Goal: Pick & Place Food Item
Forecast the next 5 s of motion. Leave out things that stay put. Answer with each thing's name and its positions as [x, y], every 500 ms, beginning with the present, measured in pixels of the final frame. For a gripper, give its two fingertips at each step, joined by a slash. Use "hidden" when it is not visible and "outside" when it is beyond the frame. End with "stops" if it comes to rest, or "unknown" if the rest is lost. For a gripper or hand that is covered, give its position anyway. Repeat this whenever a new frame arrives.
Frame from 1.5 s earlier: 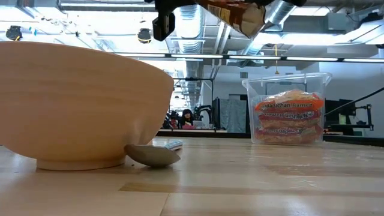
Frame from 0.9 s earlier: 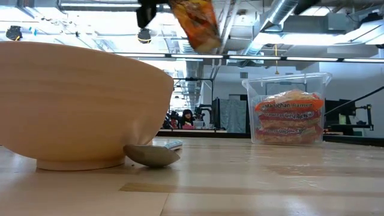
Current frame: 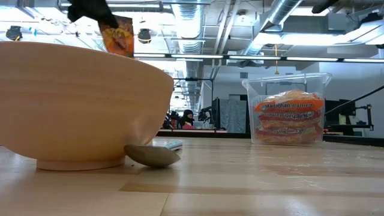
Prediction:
robot's left gripper: [120, 22]/[120, 22] [98, 43]/[98, 43] [81, 69]/[81, 69] [74, 85]/[74, 85] [82, 91]/[82, 91] [89, 94]/[89, 94] [86, 102]/[90, 103] [88, 85]/[99, 85] [117, 60]/[124, 54] [141, 18]/[143, 5] [139, 3]/outside
robot's right gripper: outside/[314, 14] [282, 0]/[302, 20] [273, 7]/[292, 25] [273, 7]/[292, 25] [273, 7]/[292, 25] [269, 11]/[287, 28] [269, 11]/[288, 28] [269, 11]/[287, 28] [268, 11]/[286, 28] [247, 15]/[269, 32] [214, 60]/[238, 71]

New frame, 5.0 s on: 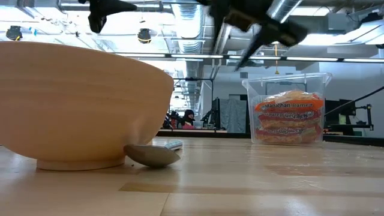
metal spoon: [155, 154] [155, 154] [155, 154] [155, 154] [157, 154] [168, 155] [204, 158] [332, 171] [294, 9] hidden hidden
robot's left gripper: [139, 3]/outside outside outside outside outside outside outside outside outside [159, 6]/outside outside
robot's right gripper: [214, 60]/[238, 71] [177, 99]/[205, 114] [158, 119]/[185, 134] [170, 129]/[196, 141] [162, 142]/[189, 155] [208, 157]/[229, 162] [234, 157]/[253, 159] [260, 149]/[266, 149] [235, 37]/[240, 38] outside outside

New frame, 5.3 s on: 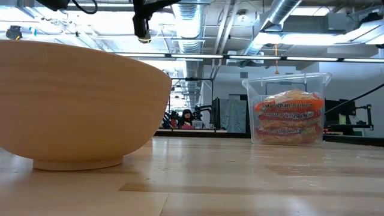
metal spoon: hidden hidden [207, 2] [190, 4] [147, 17] [94, 25] [38, 24] [47, 41] hidden hidden hidden
robot's left gripper: outside outside outside outside outside outside outside [60, 31]/[58, 29] [63, 92]/[61, 91] [67, 99]/[63, 98] [103, 34]/[100, 22]

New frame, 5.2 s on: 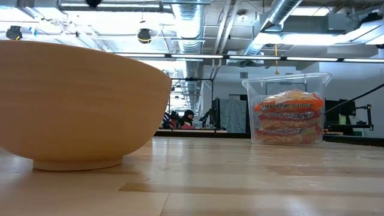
robot's left gripper: outside [126, 12]/[126, 12] [108, 9]/[108, 9] [89, 18]/[89, 18] [89, 22]/[89, 22] [90, 29]/[90, 29] [94, 28]/[94, 28] [96, 41]/[96, 41] [97, 58]/[97, 58] [109, 41]/[109, 41] [111, 46]/[111, 46]

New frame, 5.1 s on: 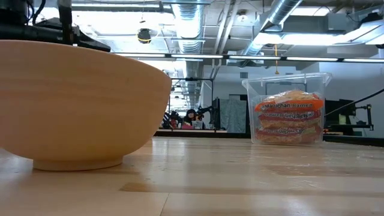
robot's left gripper: [111, 46]/[111, 46] [113, 55]/[113, 55] [111, 47]/[111, 47] stops
robot's right gripper: outside outside outside outside outside outside [307, 37]/[307, 37] [312, 53]/[312, 53] [307, 51]/[307, 51] stops

